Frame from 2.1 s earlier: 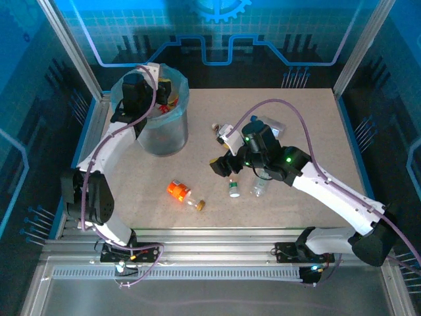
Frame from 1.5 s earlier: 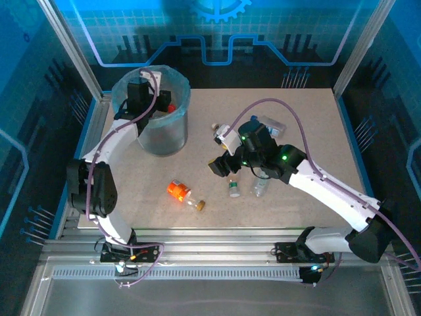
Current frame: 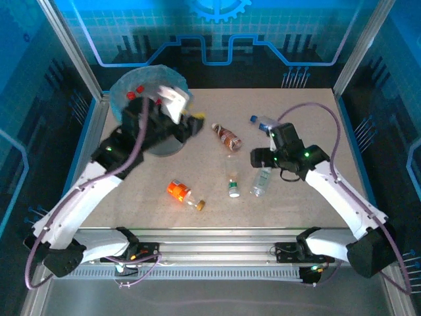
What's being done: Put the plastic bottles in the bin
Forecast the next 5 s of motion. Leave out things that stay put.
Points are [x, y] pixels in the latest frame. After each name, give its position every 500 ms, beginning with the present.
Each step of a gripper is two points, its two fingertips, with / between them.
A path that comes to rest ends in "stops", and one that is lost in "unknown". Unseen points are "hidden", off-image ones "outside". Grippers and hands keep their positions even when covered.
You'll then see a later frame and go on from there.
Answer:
clear bottle with pale label: [262, 179] [261, 178] [261, 176] [261, 173] [262, 170] [269, 165] [273, 165] [273, 160] [265, 156] [254, 153] [251, 152]
robot's left gripper: [192, 105]/[204, 114] [227, 145]/[237, 155] [229, 151]/[240, 158] [229, 155]/[241, 161] [231, 158]/[243, 164] [234, 157]/[246, 162] [235, 155]/[247, 161] [238, 139]/[250, 143] [240, 120]/[253, 121] [245, 119]/[255, 120] [249, 127]/[256, 129]
robot's right gripper: [255, 157]/[277, 156] [262, 185]/[282, 189] [254, 181]/[274, 185] [251, 173]/[272, 181] [251, 166]/[270, 175] [259, 164]/[277, 175] [263, 167]/[275, 174] [266, 166]/[277, 170] [256, 167]/[265, 165] [247, 165]/[255, 161] [243, 165]/[250, 160]

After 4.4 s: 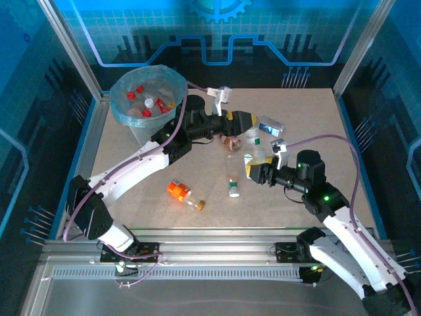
clear bottle with pale label: [255, 153] [251, 153] [249, 151] [187, 106] [140, 78] [157, 92] [162, 96] [164, 95] hidden [164, 93] [164, 93]
robot's left gripper: [245, 116]/[255, 117] [248, 126]/[256, 129] [249, 127]/[254, 128] [177, 82]/[184, 81] [113, 57]/[120, 51] [131, 77]/[138, 65] [134, 78]/[142, 67] [168, 82]/[180, 77] [202, 92]/[219, 100] [222, 86]/[239, 98] [219, 84]/[236, 97]
robot's right gripper: [248, 165]/[256, 161] [244, 165]/[252, 160] [240, 164]/[253, 157] [245, 156]/[263, 149] [243, 157]/[262, 152] [246, 157]/[266, 153] [249, 156]/[268, 154] [246, 164]/[268, 162] [252, 172]/[274, 165] [261, 169]/[284, 165] [263, 168]/[286, 166]

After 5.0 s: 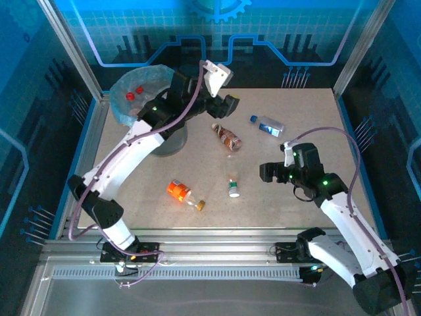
clear bottle with green neck band: [232, 176] [232, 176] [232, 176] [232, 176] [232, 176] [233, 173] [234, 163] [233, 156] [228, 160] [206, 144] [175, 118]
robot's left gripper: [217, 84]/[235, 97] [176, 105]/[197, 116] [154, 132]/[175, 137] [155, 144]/[175, 148] [159, 143]/[179, 146] [164, 134]/[183, 136] [187, 114]/[202, 117] [224, 131]/[230, 143] [233, 136]/[233, 147] [218, 120]/[224, 132] [137, 56]/[156, 56]
robot's right gripper: [263, 168]/[286, 166] [249, 162]/[268, 166] [218, 167]/[240, 165] [220, 173]/[243, 169] [224, 180]/[243, 176] [228, 180]/[241, 176] [227, 170]/[237, 163] [230, 172]/[238, 161] [225, 176]/[231, 163] [226, 169]/[243, 152] [226, 160]/[246, 147]

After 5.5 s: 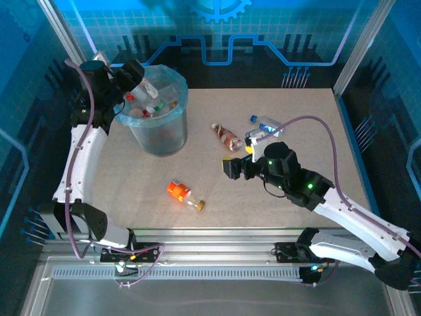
clear bottle with green neck band: [146, 93] [150, 100] [155, 100] [160, 94] stops
orange-label bottle: [185, 195] [185, 195] [185, 195] [185, 195] [185, 195] [185, 195] [185, 195] [182, 195] [192, 179] [220, 149] [224, 154]
robot's left gripper: [124, 79]/[137, 66] [125, 83]/[137, 70] [139, 78]/[149, 73] [153, 106]/[160, 103] [151, 99]/[158, 96] [146, 92]/[156, 90] [143, 134]/[157, 135] [142, 141]/[158, 140] [141, 117]/[158, 116] [196, 119]/[207, 134] [223, 127]/[227, 140]
robot's right gripper: [225, 158]/[246, 148] [230, 161]/[251, 152] [229, 161]/[250, 153] [228, 161]/[249, 153] [228, 162]/[249, 155] [208, 168]/[226, 158] [180, 197]/[194, 180] [188, 206]/[197, 195] [199, 189]/[209, 181] [219, 162]/[228, 154] [222, 168]/[228, 156]

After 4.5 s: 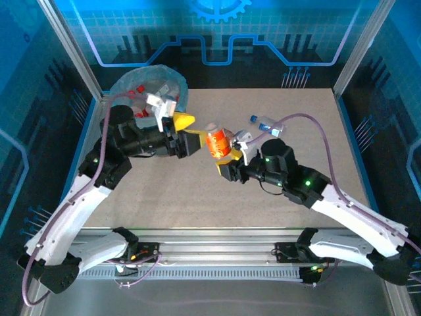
bin with blue liner: [151, 110] [151, 110] [151, 110] [151, 110] [151, 110] [151, 110] [151, 110] [151, 110] [152, 110] [160, 110] [165, 111]
clear bottle with pale label: [166, 92] [166, 92] [166, 92] hidden [166, 92] [166, 92] [166, 92] [166, 92] [167, 91] [174, 89] [180, 89]
clear bottle with green neck band: [162, 95] [162, 95] [162, 95] [162, 95] [162, 95] [162, 95] [162, 95] [162, 95] [162, 95] [169, 93] [174, 93]
orange-label bottle: [220, 149] [224, 154] [220, 145] [192, 109] [138, 81] [141, 93] [147, 94] [153, 94] [158, 96] [165, 99] [170, 100]
robot's left gripper: [195, 119]/[207, 133] [223, 127]/[227, 140] [222, 123]/[226, 134] [178, 79]/[191, 85] [111, 62]/[124, 56] [121, 79]/[132, 72] [129, 78]/[142, 70] [122, 84]/[142, 73] [137, 73]/[149, 68] [159, 88]/[171, 84] [154, 90]/[173, 84]
robot's right gripper: [219, 162]/[228, 154] [222, 168]/[228, 156] [220, 170]/[231, 151] [236, 160]/[255, 142] [238, 160]/[258, 143] [237, 162]/[257, 146] [232, 163]/[251, 148] [229, 164]/[248, 149] [225, 166]/[244, 150] [226, 166]/[244, 150] [228, 162]/[248, 149]

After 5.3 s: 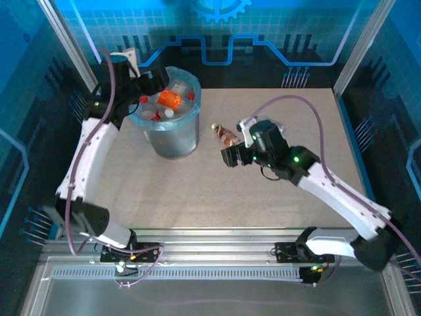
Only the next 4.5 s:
brown coffee bottle: [228, 137] [226, 137] [225, 137] [227, 137] [237, 136] [241, 135] [241, 134] [201, 113] [162, 103] [154, 105]
robot's left gripper: [142, 79]/[164, 74] [175, 117]/[193, 133] [187, 124]/[198, 147] [188, 118]/[201, 141] [195, 95]/[211, 105] [227, 108]/[237, 108] [235, 110]/[239, 109] [203, 86]/[207, 86] [124, 90]/[129, 86] [128, 96]/[132, 90]
robot's right gripper: [226, 151]/[249, 141] [218, 144]/[238, 136] [220, 146]/[237, 138] [226, 147]/[236, 141] [238, 148]/[250, 144] [240, 152]/[250, 145] [239, 152]/[250, 144] [236, 151]/[254, 140] stops

